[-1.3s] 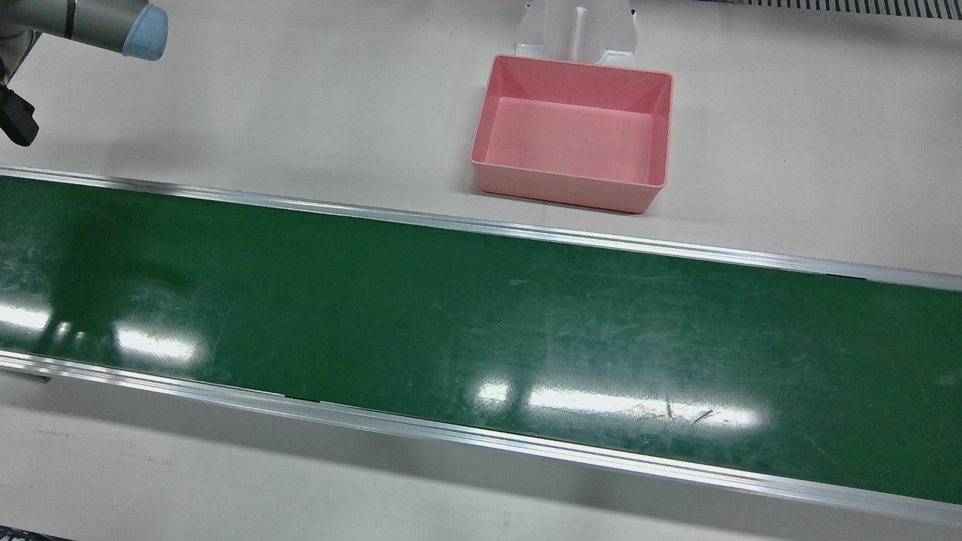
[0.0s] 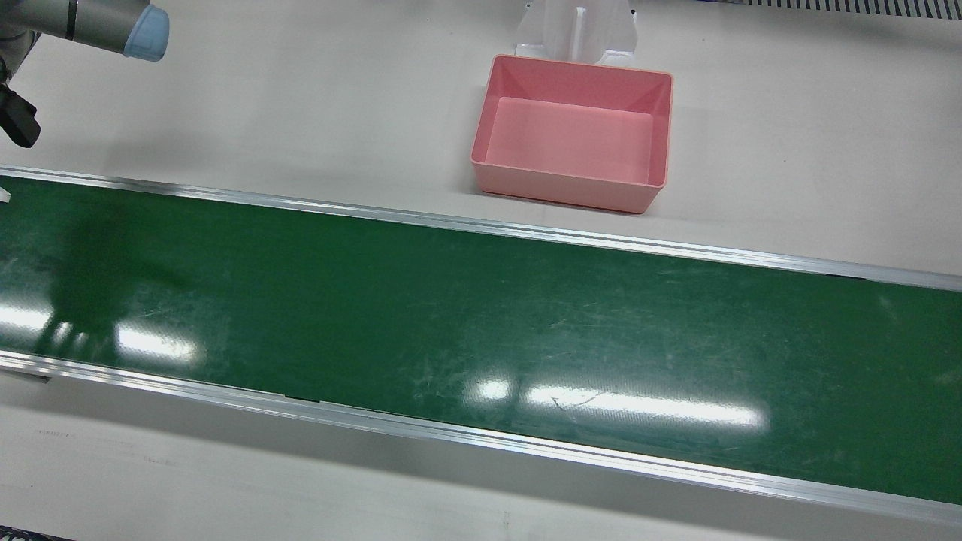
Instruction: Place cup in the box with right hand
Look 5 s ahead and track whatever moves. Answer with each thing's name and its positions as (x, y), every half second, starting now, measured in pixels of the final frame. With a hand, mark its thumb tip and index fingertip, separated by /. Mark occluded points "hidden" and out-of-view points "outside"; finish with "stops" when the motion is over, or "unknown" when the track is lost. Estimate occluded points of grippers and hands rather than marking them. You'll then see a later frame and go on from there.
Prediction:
light blue plastic cup: hidden hidden hidden (796, 369) (690, 353) (586, 339) (484, 325) (382, 311) (297, 300) (213, 289) (129, 278)
white five-fingered robot hand: (9, 197)/(0, 298) (11, 192)/(0, 295) (13, 187)/(0, 292) (16, 184)/(0, 291) (18, 187)/(0, 293) (27, 189)/(0, 297) (38, 191)/(0, 300) (50, 192)/(0, 303) (75, 200)/(19, 313) (101, 207)/(39, 323) (126, 215)/(59, 334)

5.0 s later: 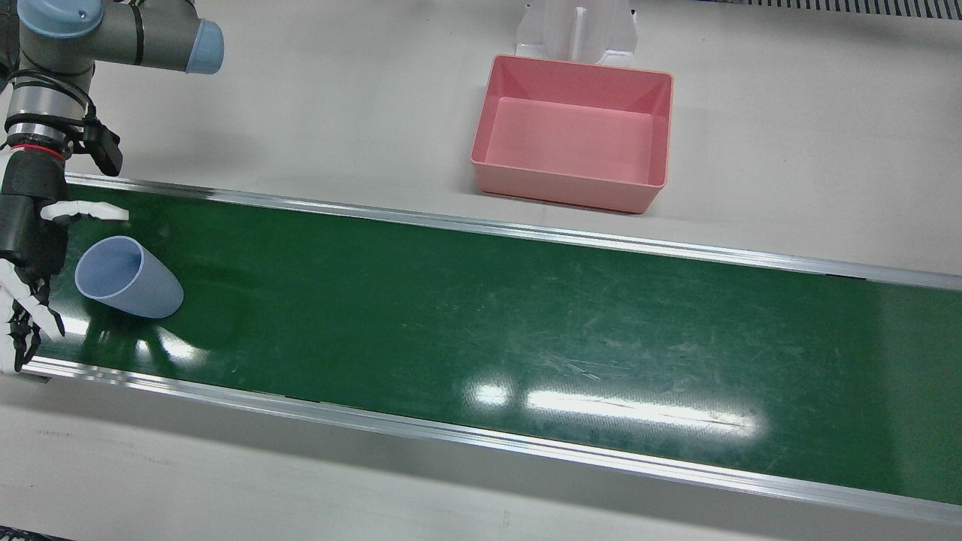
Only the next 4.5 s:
light blue plastic cup: (129, 278) (77, 257) (36, 232) (227, 124) (410, 24) (516, 11) (530, 48) (530, 93) (521, 106) (514, 105)
white five-fingered robot hand: (126, 215)/(59, 334) (92, 218)/(49, 303) (68, 216)/(49, 268) (259, 105)/(263, 146) (441, 4)/(466, 34) (546, 0)/(577, 16) (482, 1)/(501, 40) (393, 1)/(398, 70) (180, 97)/(169, 182) (35, 173)/(14, 263)

